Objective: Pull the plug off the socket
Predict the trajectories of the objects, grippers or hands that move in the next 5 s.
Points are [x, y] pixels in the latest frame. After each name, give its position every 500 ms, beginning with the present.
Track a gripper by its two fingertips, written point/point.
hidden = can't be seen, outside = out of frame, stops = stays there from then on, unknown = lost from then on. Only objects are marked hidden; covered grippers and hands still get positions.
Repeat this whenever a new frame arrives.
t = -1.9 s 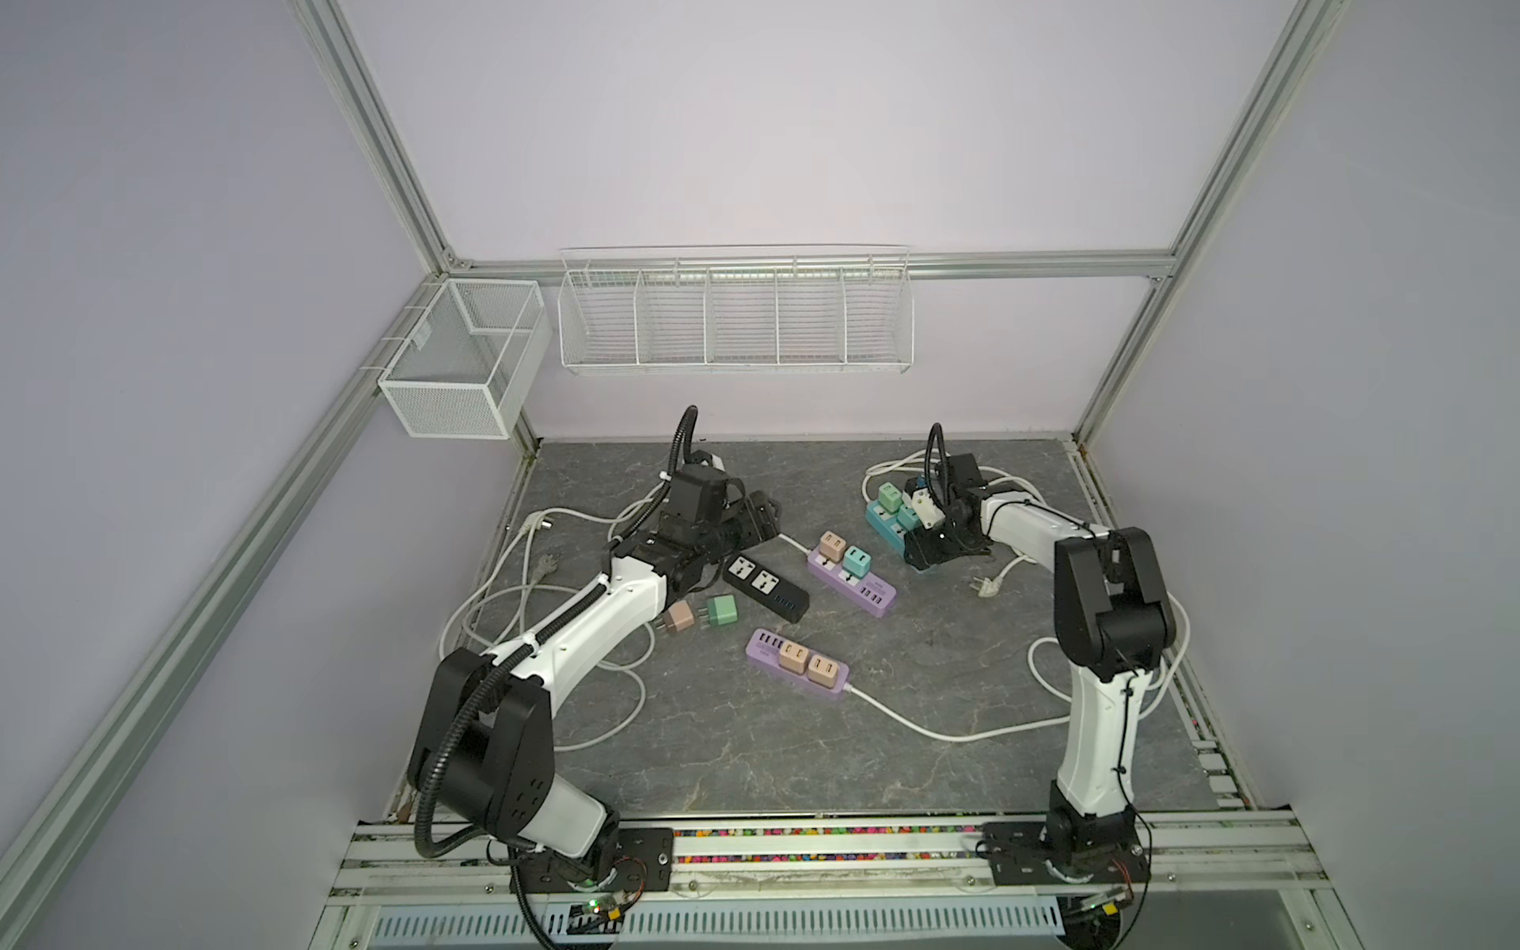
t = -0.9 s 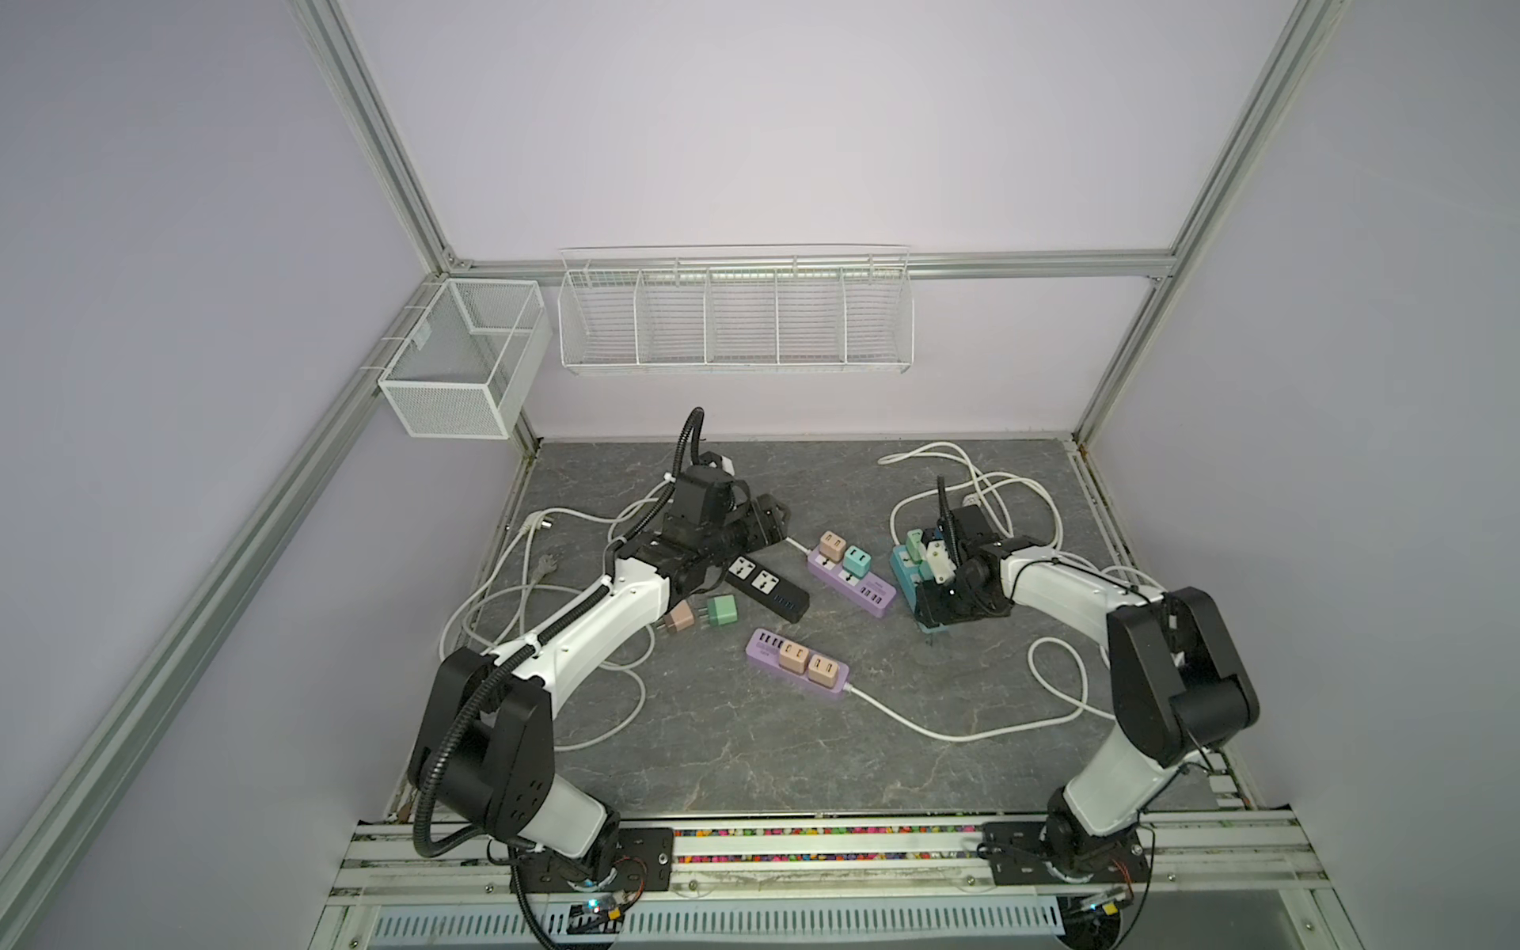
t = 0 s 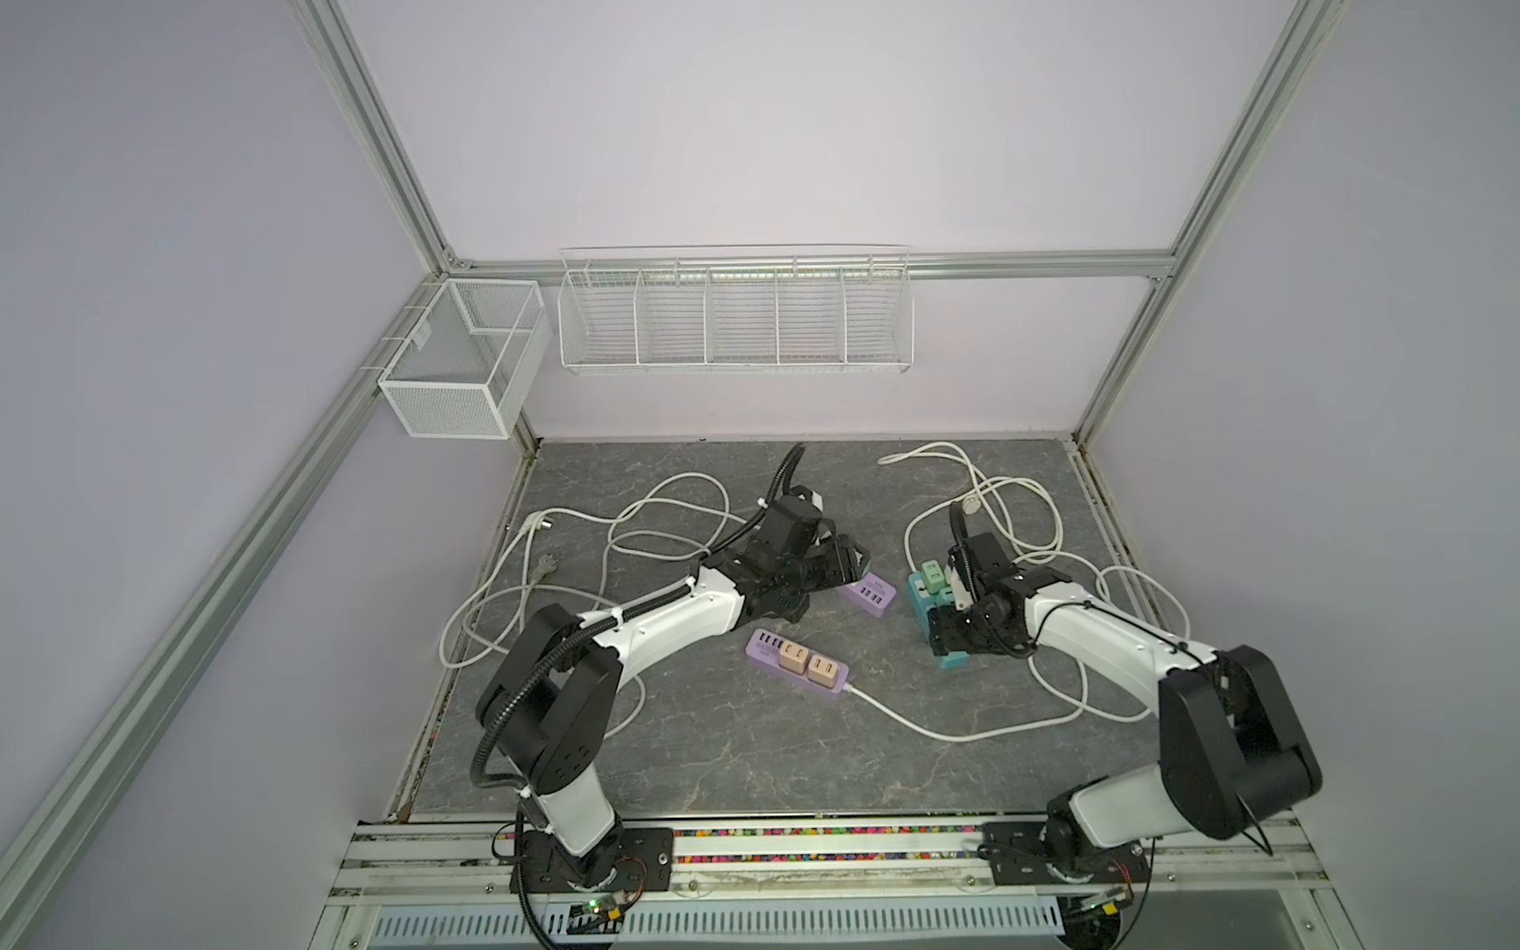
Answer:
green cube plug: [933, 575] hidden hidden hidden hidden hidden hidden hidden hidden [951, 546] [947, 542]
left gripper: [867, 556]/[857, 582] [888, 575]/[880, 600] [908, 588]/[902, 611] [921, 590]/[919, 614] [924, 591]/[928, 615] [924, 591]/[929, 615] [924, 591]/[929, 615] [924, 591]/[929, 615] [924, 590]/[929, 615] [922, 587]/[926, 613] [915, 576]/[914, 604]
right gripper: [931, 636]/[948, 617] [928, 595]/[948, 589] [924, 571]/[947, 572] [921, 572]/[945, 572] [923, 572]/[945, 572] [924, 572]/[945, 572] [924, 570]/[945, 570] [930, 560]/[949, 564] [937, 547]/[953, 557] [942, 536]/[957, 551] [939, 531]/[954, 548]

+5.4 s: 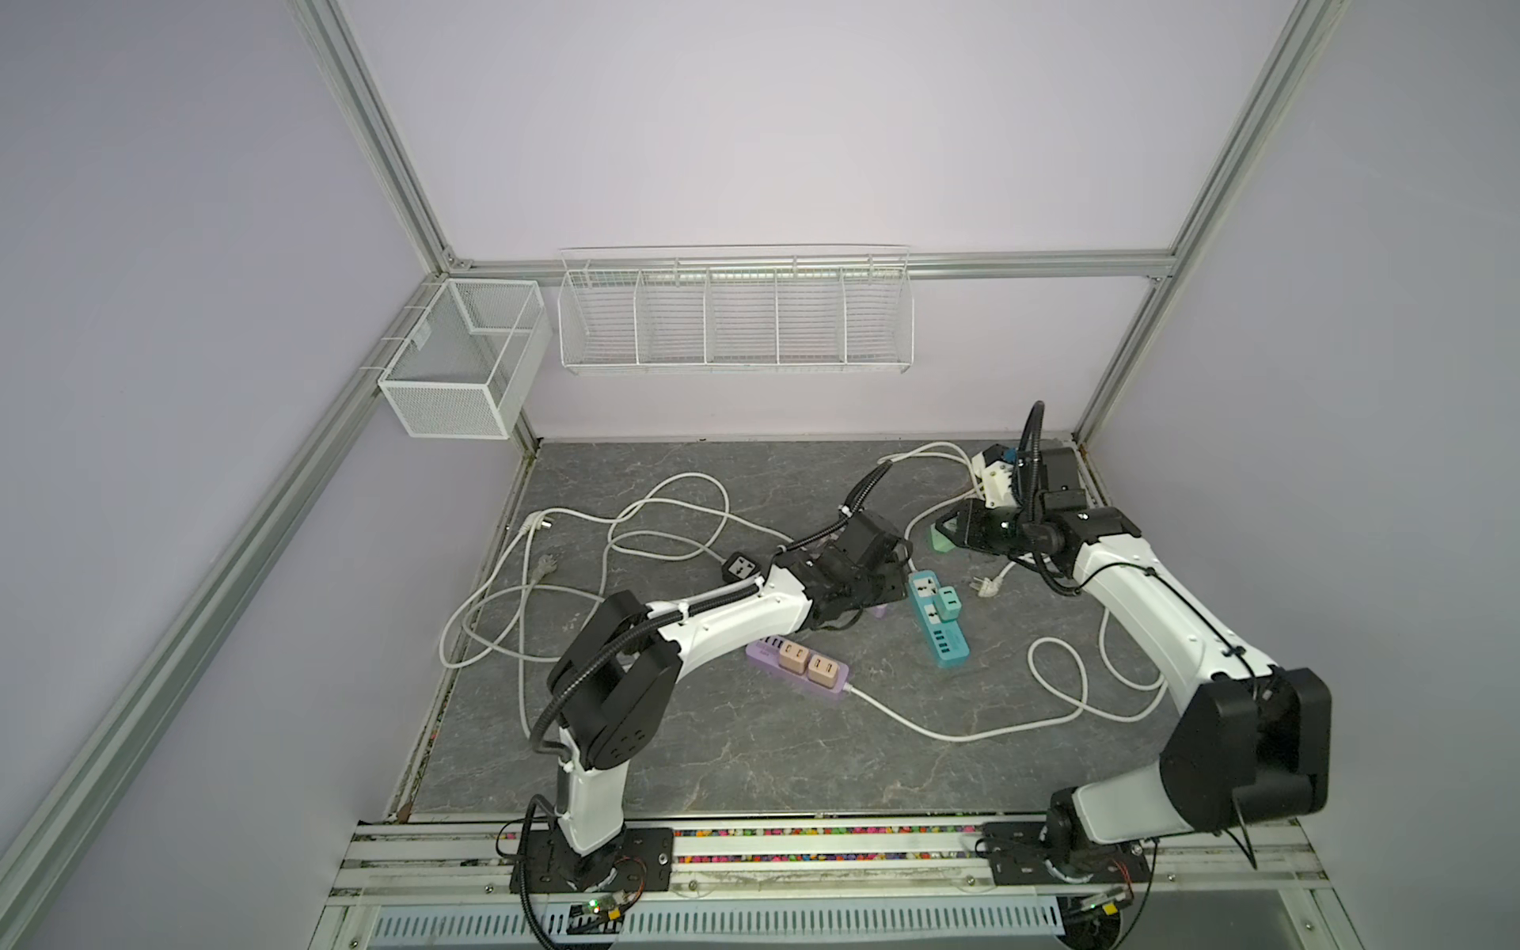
green cube plug: [943, 539] [902, 566] [857, 598] [834, 606] [831, 611] [828, 617] [826, 620] [826, 620] hidden hidden hidden
left gripper: [910, 568]/[905, 596] [862, 578]/[858, 607] [812, 594]/[807, 625] [807, 596]/[798, 627] [807, 596]/[799, 627] [807, 596]/[800, 627] [830, 593]/[823, 622] [879, 587]/[871, 613] [894, 589]/[891, 615] [909, 590]/[910, 616] [921, 591]/[926, 617]
right gripper: [936, 527]/[952, 546] [897, 553]/[914, 572] [853, 584]/[869, 603] [829, 591]/[846, 610] [830, 591]/[847, 612] [831, 591]/[849, 614] [849, 588]/[867, 614] [889, 582]/[903, 611] [906, 584]/[916, 611] [922, 585]/[930, 612] [935, 587]/[940, 613]

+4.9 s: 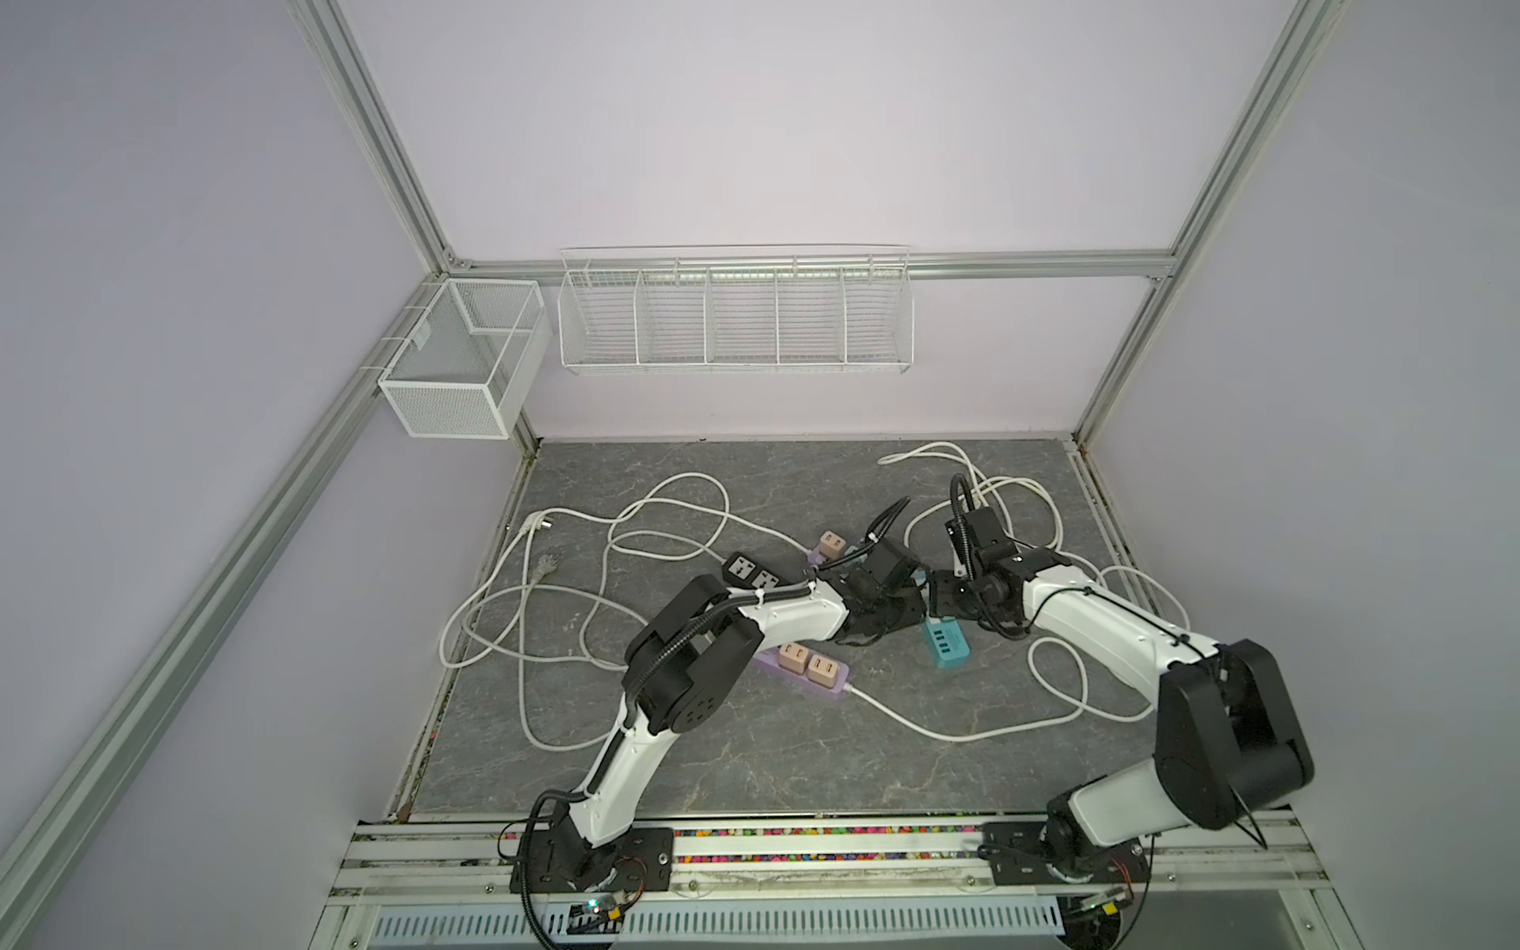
right gripper: [936, 587]/[941, 613] [932, 588]/[939, 613] [931, 591]/[941, 613] [931, 591]/[940, 612] [929, 589]/[938, 610] [929, 589]/[938, 610] [929, 589]/[938, 610] [933, 584]/[942, 606] [946, 569]/[956, 591] [952, 563]/[964, 584] [948, 558]/[962, 579]

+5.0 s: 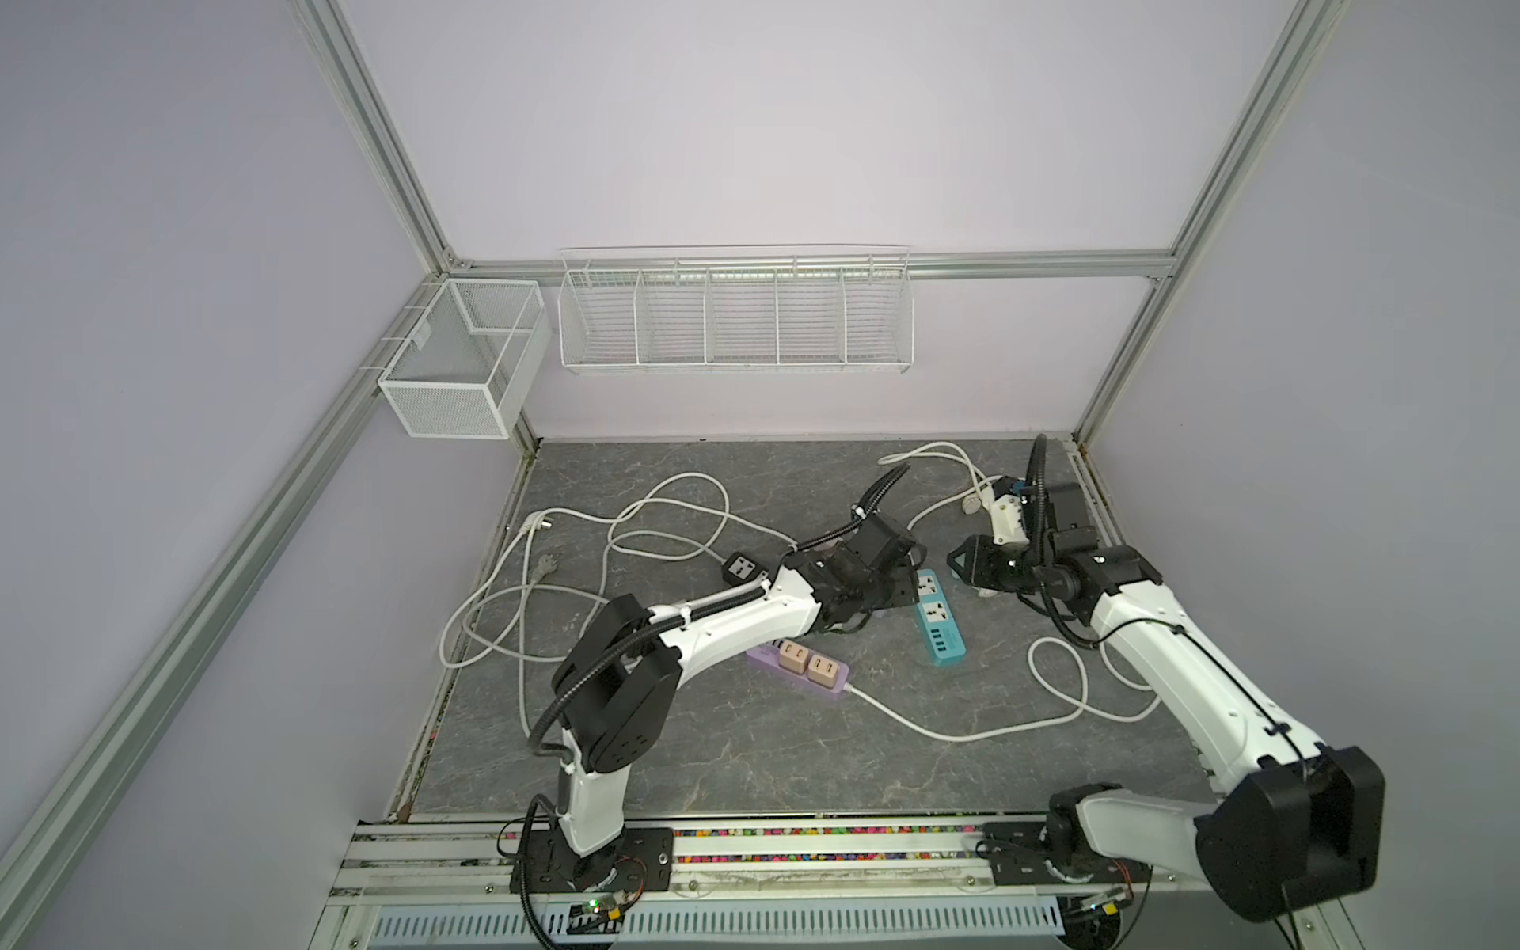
teal cube plug: hidden [933, 591] [885, 622] [869, 632] stops
left gripper: [921, 563]/[914, 598] [860, 568]/[853, 598] [822, 582]/[818, 613] [813, 584]/[807, 616] [811, 584]/[804, 617] [809, 574]/[802, 607] [807, 558]/[801, 588] [805, 541]/[800, 570] [809, 549]/[800, 574] stops
right gripper: [948, 558]/[962, 579] [924, 582]/[941, 603] [876, 612]/[892, 631] [860, 622]/[876, 641] [856, 625]/[877, 645] [857, 608]/[879, 630] [861, 579]/[879, 604] [864, 551]/[879, 577] [839, 545]/[857, 567] [828, 542]/[847, 563] [824, 541]/[844, 560]

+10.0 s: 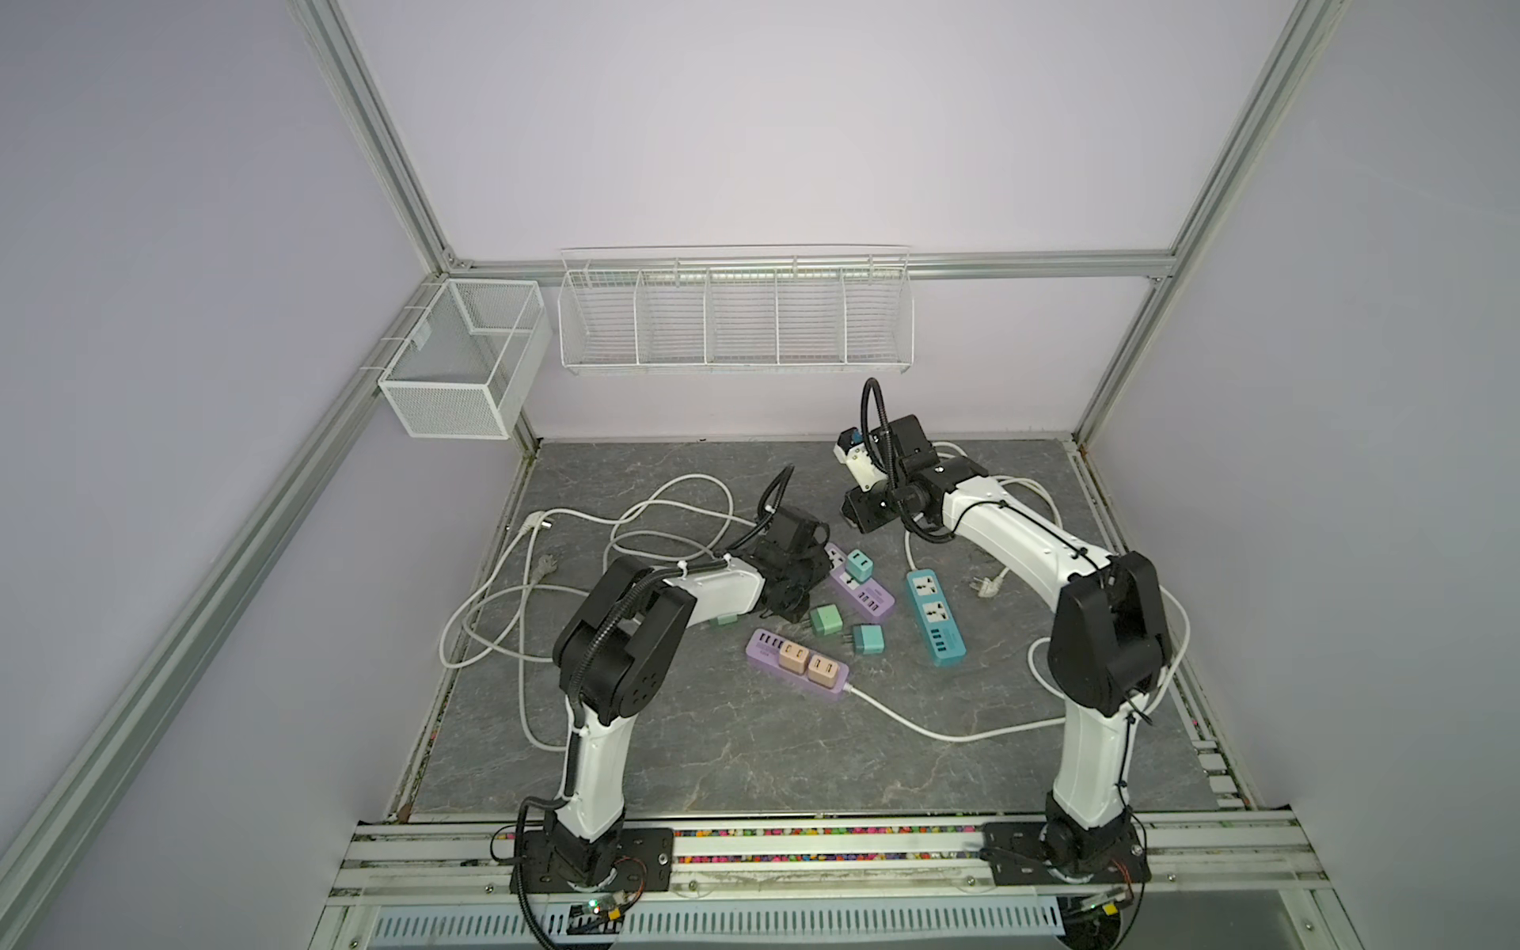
pink cube plug: hidden [879, 504] [894, 509] [886, 521] [875, 524] [873, 531] [877, 534] [879, 534] [879, 534] hidden hidden
right gripper: [843, 511]/[860, 527] [870, 496]/[887, 515] [887, 497]/[903, 518] [879, 509]/[896, 528] [870, 512]/[887, 531] [865, 518]/[886, 538] [872, 511]/[894, 534] [877, 510]/[895, 532] [862, 546]/[877, 571] [854, 558]/[871, 582] [848, 565]/[867, 587]

